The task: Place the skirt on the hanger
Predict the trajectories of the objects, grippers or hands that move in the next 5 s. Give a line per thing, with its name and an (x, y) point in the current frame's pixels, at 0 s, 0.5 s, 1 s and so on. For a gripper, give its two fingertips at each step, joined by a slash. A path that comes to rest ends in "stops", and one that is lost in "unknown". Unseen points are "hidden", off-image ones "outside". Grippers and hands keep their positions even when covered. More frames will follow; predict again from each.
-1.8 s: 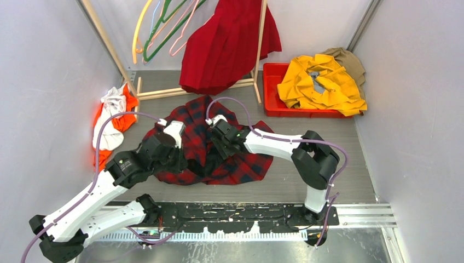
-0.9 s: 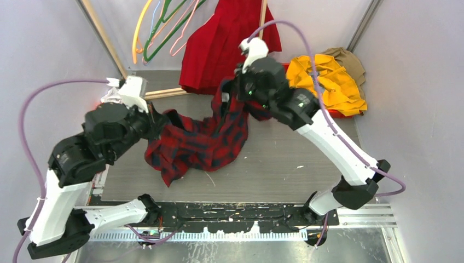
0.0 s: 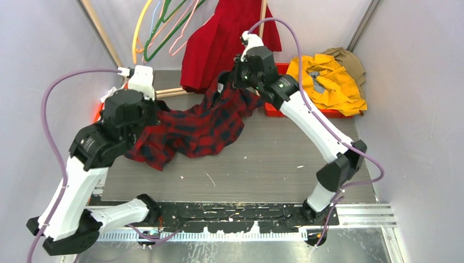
red and navy plaid skirt: (194, 125) (184, 108) (196, 133) (196, 139) stops
robot's left gripper: (156, 103)/(156, 103) (151, 80)/(151, 80) (179, 154)/(179, 154) (187, 160)/(195, 159) (168, 127)/(190, 128) (126, 42)/(155, 39) (112, 32)/(137, 27) (122, 26)/(144, 22) (125, 25)/(143, 22) (124, 30)/(145, 28) (149, 27)/(167, 29)
robot's right gripper: (229, 77)/(230, 77) (216, 59)/(217, 59) (244, 132)/(245, 132) (250, 128)/(263, 128) (250, 100)/(265, 100) (249, 114)/(261, 114) (249, 119)/(261, 118) (248, 121)/(260, 120) stops

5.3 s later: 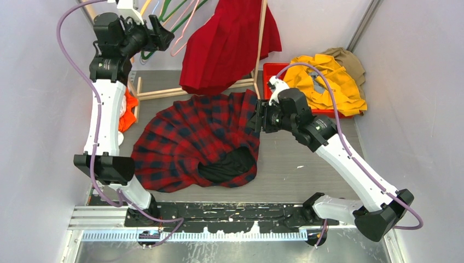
green hanger: (171, 21) (170, 20) (171, 20) (170, 20) (171, 21) (172, 22) (172, 22) (164, 20) (161, 38) (157, 72) (154, 118)
robot's left gripper: (156, 33)/(173, 34) (154, 28)/(171, 30) (151, 27)/(169, 30) (143, 25)/(163, 27) (144, 27)/(162, 29) (152, 29)/(163, 30) (160, 32)/(161, 33) (156, 27)/(157, 27) (150, 37)/(150, 37) (138, 82)/(139, 82) (142, 130)/(142, 129)
robot's right gripper: (247, 124)/(258, 123) (246, 126)/(257, 125) (246, 127)/(257, 126) (245, 129)/(256, 127) (244, 129)/(255, 127) (244, 129)/(255, 127) (244, 129)/(255, 128) (243, 130)/(254, 128) (243, 130)/(254, 128) (243, 129)/(254, 128) (240, 76)/(253, 77)

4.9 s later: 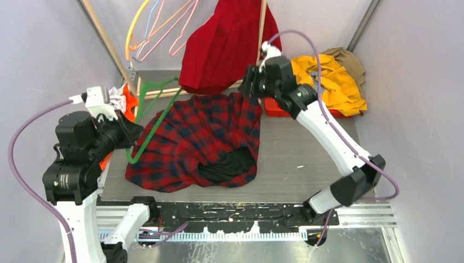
green hanger: (152, 114) (166, 143) (173, 153) (186, 148) (201, 140) (214, 135) (225, 129) (249, 118) (276, 112) (276, 114) (273, 118)
plain red pleated skirt: (228, 42) (228, 42) (212, 43) (209, 44) stops
pink wire hanger: (191, 23) (190, 23) (183, 21) (181, 21) (181, 22) (179, 22) (177, 22) (177, 23) (175, 23) stops
robot's left gripper: (141, 126)/(142, 125) (154, 154)/(155, 154) (161, 165)/(162, 165) (167, 162)/(167, 162) (176, 155)/(177, 155) (190, 149)/(190, 149) (194, 143)/(194, 143) (184, 92)/(189, 94) (214, 53)/(218, 54) (224, 23)/(229, 24) (228, 4)/(236, 5)
robot's right gripper: (240, 88)/(252, 88) (249, 25)/(253, 26) (222, 28)/(230, 29) (191, 48)/(203, 49) (220, 63)/(234, 60) (216, 112)/(221, 104) (220, 120)/(220, 120) (259, 94)/(260, 94) (277, 95)/(278, 95) (276, 98)/(277, 99) (271, 103)/(272, 103)

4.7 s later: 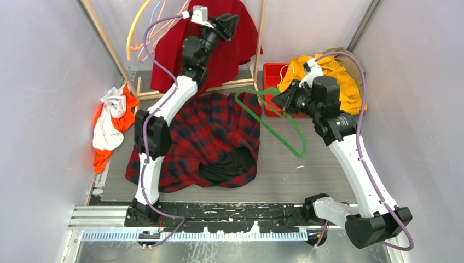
green hanger: (275, 116) (271, 119) (270, 121) (268, 122) (270, 128) (273, 134) (278, 151) (286, 180) (284, 174) (280, 165) (278, 163)
plain red pleated skirt: (205, 44) (209, 42) (196, 44) (165, 51) (153, 51) (141, 51) (131, 52) stops
yellow hanger: (135, 22) (129, 20) (128, 20) (116, 21) (102, 24) (88, 27) (77, 29) stops
pink wire hanger: (173, 23) (173, 22) (161, 22) (137, 24) (122, 25) (107, 27) (96, 28) stops
orange hanger: (157, 21) (153, 20) (149, 20) (128, 22) (113, 24) (98, 26) (86, 27) stops
light blue wire hanger: (153, 24) (149, 23) (147, 23) (127, 23) (113, 24) (100, 25) (89, 25) stops
pink wire hanger: (161, 25) (157, 23) (154, 23) (132, 24) (118, 26) (103, 27) (92, 29) stops
robot's left gripper: (230, 14)/(237, 15) (218, 4)/(227, 4) (198, 12)/(205, 11) (157, 13)/(165, 10) (107, 24)/(113, 18) (113, 27)/(119, 20) (164, 48)/(171, 45) (216, 131)/(226, 135) (214, 155)/(223, 161) (215, 151)/(226, 159) (218, 149)/(223, 152)
robot's right gripper: (274, 99)/(275, 100) (270, 104)/(271, 104) (268, 106)/(269, 106) (267, 107)/(268, 107) (264, 108)/(265, 108) (265, 110)/(266, 110) (276, 136)/(277, 136) (283, 169)/(284, 169) (282, 158)/(283, 158) (281, 149)/(282, 149) (281, 147)/(282, 148)

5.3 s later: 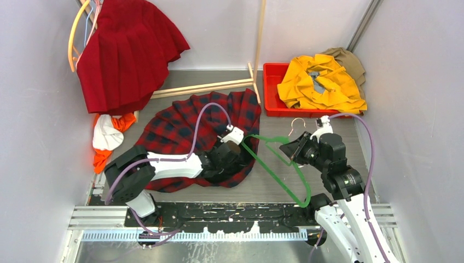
red and navy plaid skirt: (197, 142) (198, 144) (202, 149) (201, 148) (200, 148) (200, 147) (201, 147) (211, 148) (222, 146) (228, 129) (232, 104)
green hanger: (278, 163) (273, 159) (259, 153) (248, 150) (246, 150) (248, 149) (250, 148) (251, 144) (252, 136) (256, 123) (264, 115)
robot's left gripper: (218, 145)/(220, 146) (226, 138)/(227, 138) (243, 133)/(244, 134) (253, 132)/(254, 133) (223, 150)/(232, 155) (224, 143)/(239, 150) (229, 136)/(230, 136) (247, 124)/(247, 124) (251, 135)/(252, 135) (264, 133)/(268, 134) (253, 119)/(265, 129)
robot's right gripper: (281, 147)/(282, 147) (276, 143)/(277, 143) (260, 141)/(260, 141) (249, 138)/(250, 138) (249, 137)/(250, 137) (249, 135)/(250, 135) (251, 134)/(252, 134) (250, 133)/(251, 133) (251, 115)/(251, 115) (245, 100)/(246, 100) (259, 90)/(259, 90)

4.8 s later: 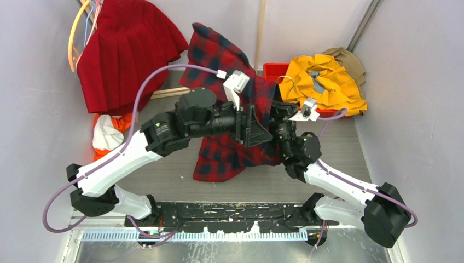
red and navy plaid skirt: (231, 108) (234, 98) (230, 98) (229, 100) (226, 104) (226, 101) (226, 99) (231, 107) (232, 111) (227, 106) (227, 106)
green hanger: (263, 115) (265, 114) (265, 114) (264, 115) (258, 117) (257, 115) (255, 113) (247, 120) stops
robot's left gripper: (262, 129)/(272, 136) (228, 79)/(250, 91) (248, 82)/(275, 90) (228, 70)/(256, 74) (228, 65)/(256, 67) (237, 64)/(248, 63) (237, 63)/(247, 62) (241, 74)/(250, 76) (238, 71)/(245, 73) (234, 76)/(258, 83) (229, 81)/(253, 87)
robot's right gripper: (255, 91)/(256, 90) (259, 91)/(260, 91) (257, 91)/(258, 90) (255, 94)/(256, 94) (248, 97)/(248, 96) (247, 94)/(248, 93) (245, 93)/(246, 92) (234, 102)/(238, 98) (238, 99)/(239, 99) (234, 103)/(235, 102) (233, 105)/(235, 104)

